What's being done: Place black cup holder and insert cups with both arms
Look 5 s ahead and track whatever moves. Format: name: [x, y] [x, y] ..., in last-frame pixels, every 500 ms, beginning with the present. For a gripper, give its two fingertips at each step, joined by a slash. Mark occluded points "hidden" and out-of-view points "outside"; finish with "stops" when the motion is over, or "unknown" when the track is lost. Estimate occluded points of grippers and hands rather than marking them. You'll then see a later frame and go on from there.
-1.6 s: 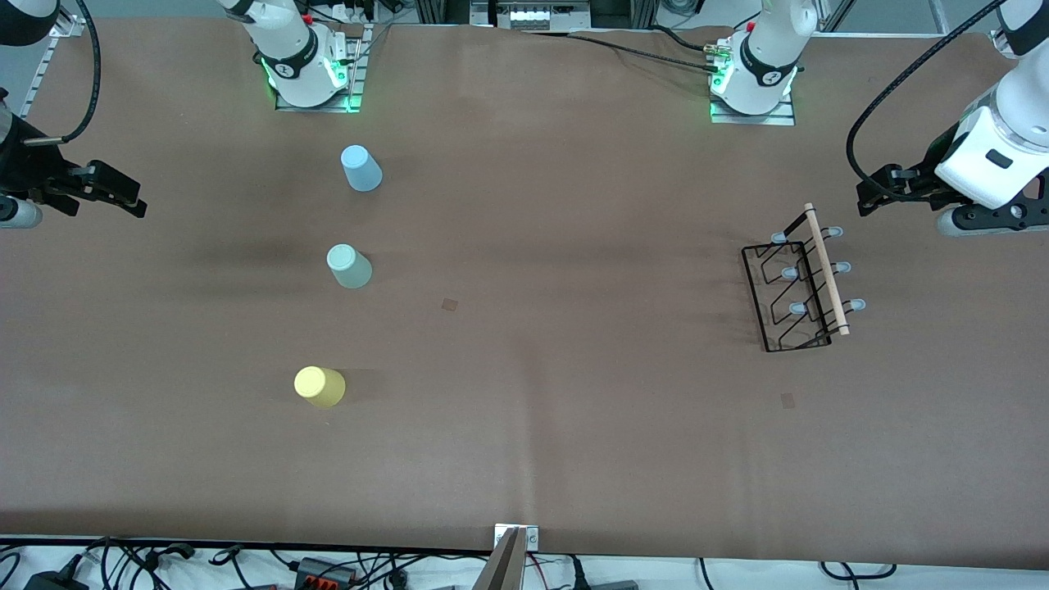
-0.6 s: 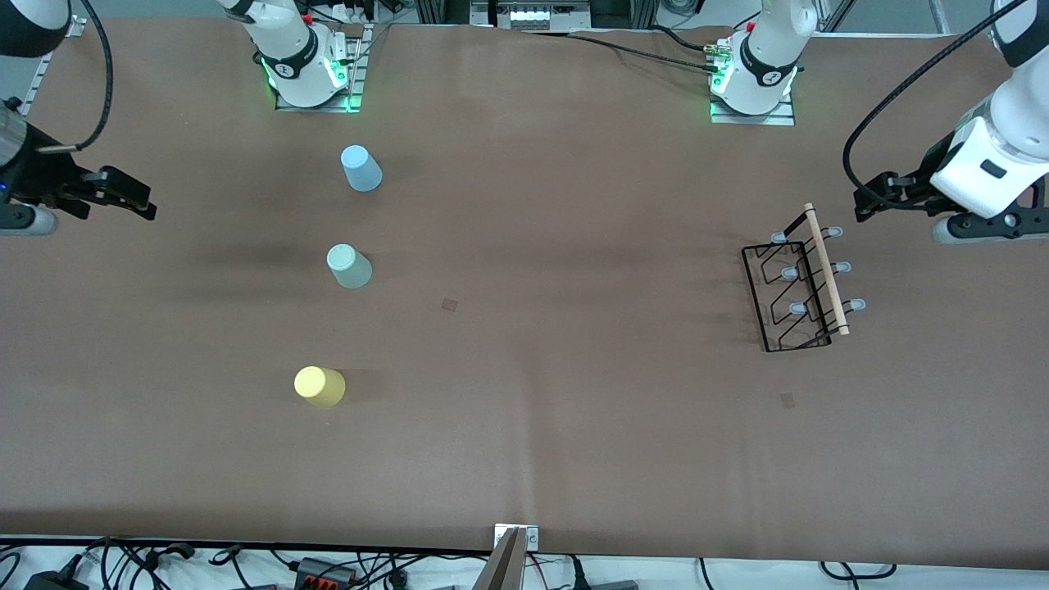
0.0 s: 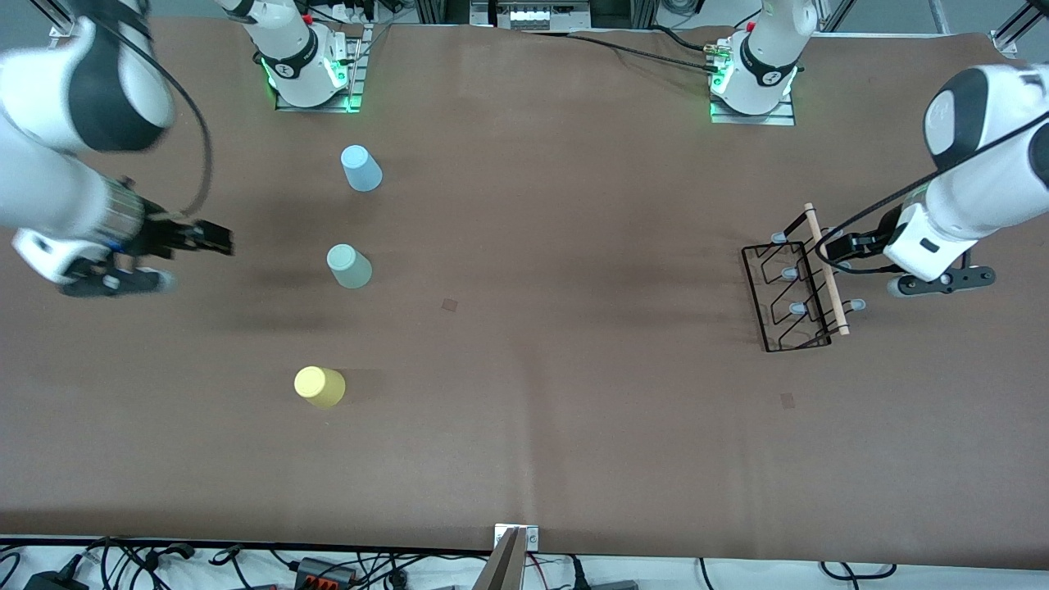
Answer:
black wire cup holder with wooden handle: [802, 284] [802, 284] [802, 284] [802, 284] [806, 284] [714, 282] [621, 278] [558, 269] [514, 264] stops
robot's left gripper: [832, 259]/[884, 252] [811, 250]/[857, 244] [809, 244]/[842, 240] [808, 243]/[833, 239] [816, 244]/[825, 243] [750, 239]/[758, 238] [615, 222]/[624, 222] [517, 210]/[525, 210] [499, 222]/[507, 222] [500, 223]/[508, 223] [502, 231]/[525, 231]
robot's right gripper: [174, 254]/[229, 250] [239, 268]/[289, 265] [253, 268]/[301, 265] [273, 266]/[322, 263] [282, 262]/[329, 261] [305, 255]/[348, 258] [320, 257]/[363, 262] [312, 258]/[354, 265] [316, 254]/[358, 261] [319, 257]/[360, 264] [327, 262]/[355, 267]

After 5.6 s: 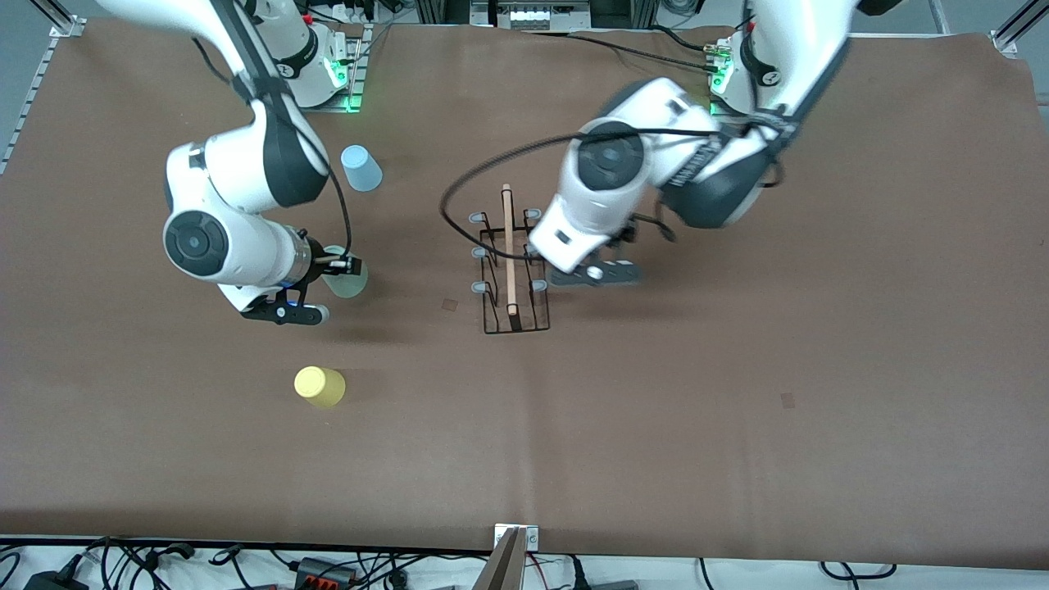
pale green cup: [343, 272] [425, 231] hidden hidden hidden hidden [477, 226] stops
robot's left gripper: [553, 245]/[606, 242] [701, 279]/[760, 285] [840, 243]/[904, 239] [841, 228]/[902, 220] [845, 228]/[905, 218] [850, 227]/[912, 217] [839, 224]/[901, 215] stops
robot's right gripper: [319, 265]/[351, 268] [400, 229]/[435, 224] [443, 203]/[477, 197] [448, 208]/[480, 202] [452, 212]/[484, 206] [455, 214]/[491, 209] [412, 250]/[462, 253] [279, 340]/[326, 355] [276, 385]/[321, 394] [277, 386]/[322, 393] [292, 382]/[336, 388]

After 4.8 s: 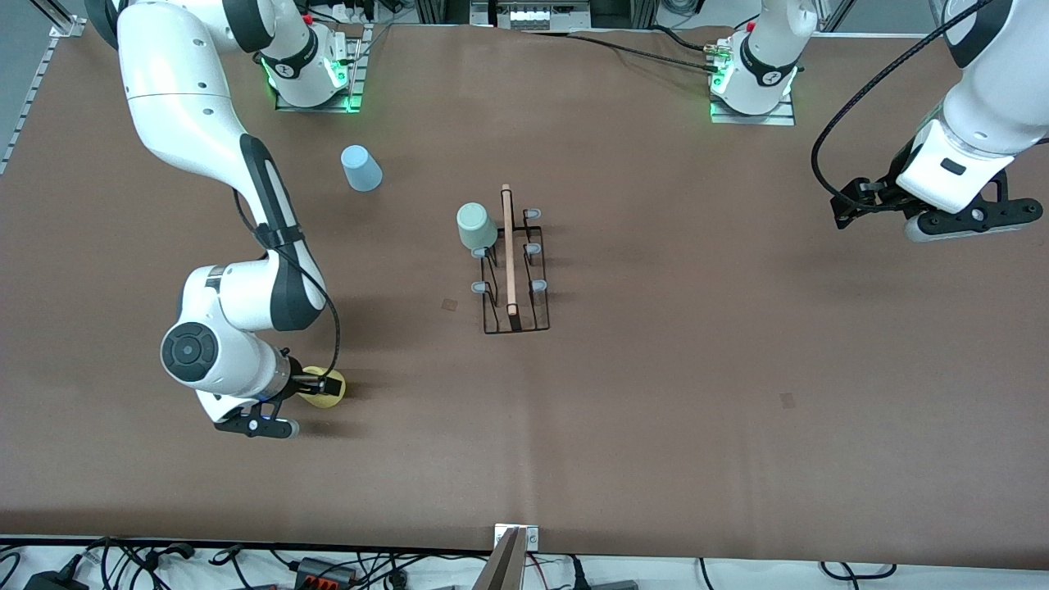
yellow cup: [320, 387] [320, 387] [324, 382] [362, 347] [433, 304] [471, 289] [479, 291] stops
robot's left gripper: [840, 223]/[903, 214] [842, 223]/[904, 214] [843, 223]/[906, 214] [845, 223]/[908, 215] [847, 223]/[911, 216] [855, 223]/[919, 217] [856, 223]/[919, 217] [859, 223]/[923, 217] [864, 223]/[927, 217] [864, 223]/[927, 217] [858, 219]/[918, 213]
robot's right gripper: [286, 384]/[331, 390] [291, 383]/[334, 387] [300, 385]/[331, 385] [337, 348]/[372, 343] [417, 294]/[452, 287] [447, 288]/[482, 283] [454, 297]/[488, 292] [467, 294]/[500, 288] [461, 295]/[503, 288] [425, 296]/[478, 290] [292, 313]/[349, 317]

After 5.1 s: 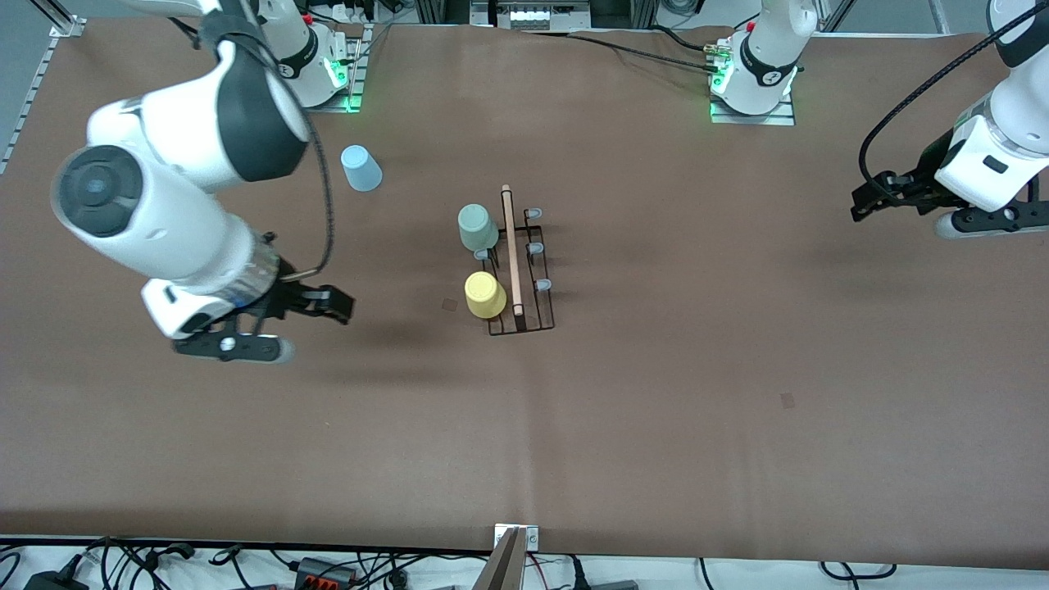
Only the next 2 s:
robot's right gripper: [282, 314]/[340, 319] [125, 312]/[183, 321] [52, 272]/[118, 276] [72, 227]/[136, 230] [84, 211]/[147, 212]

